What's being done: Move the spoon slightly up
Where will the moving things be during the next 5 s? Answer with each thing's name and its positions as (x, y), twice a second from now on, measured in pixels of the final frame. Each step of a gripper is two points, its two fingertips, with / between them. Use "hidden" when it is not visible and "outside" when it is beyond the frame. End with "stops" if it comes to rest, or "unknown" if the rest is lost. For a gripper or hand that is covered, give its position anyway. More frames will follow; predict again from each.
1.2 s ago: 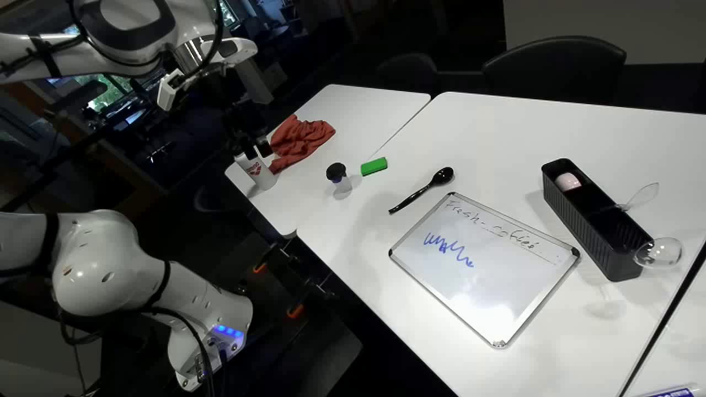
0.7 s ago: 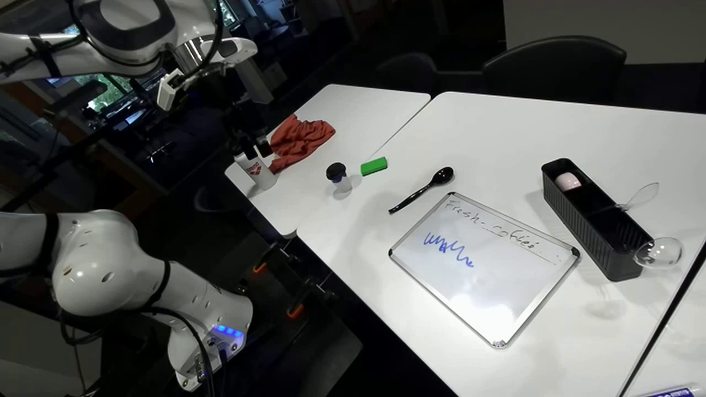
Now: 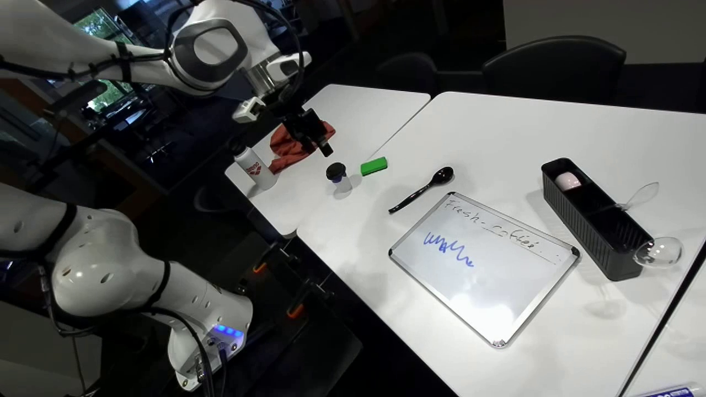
black spoon: (422, 190) (422, 190) (422, 190) (422, 190) (422, 190) (422, 190) (422, 190) (424, 182) (425, 168) (426, 152) (427, 141)
gripper: (330, 153)/(314, 152) (381, 166)/(363, 160) (391, 165)/(374, 160) (409, 174)/(394, 162) (417, 187)/(404, 174) (427, 192)/(415, 178) (431, 193)/(424, 185) (430, 186)/(428, 184) (432, 165)/(431, 162) (432, 144)/(433, 141) (430, 144)/(431, 140)

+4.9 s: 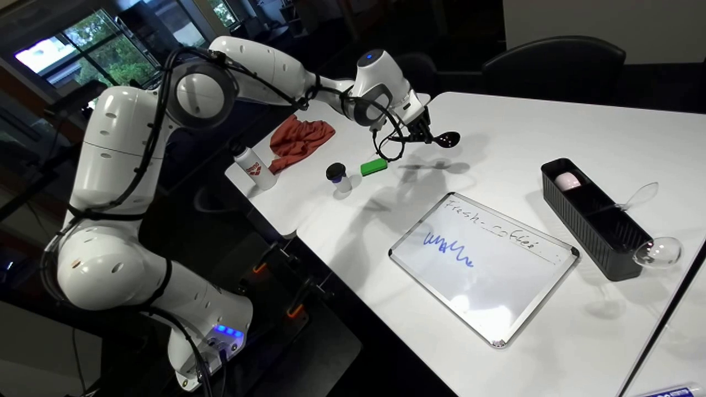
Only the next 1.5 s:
black spoon: (427, 139) (428, 151) (429, 156) (431, 157)
gripper: (430, 142)/(431, 139) (430, 155)/(431, 152) (431, 156)/(434, 152) (424, 144)/(430, 127)

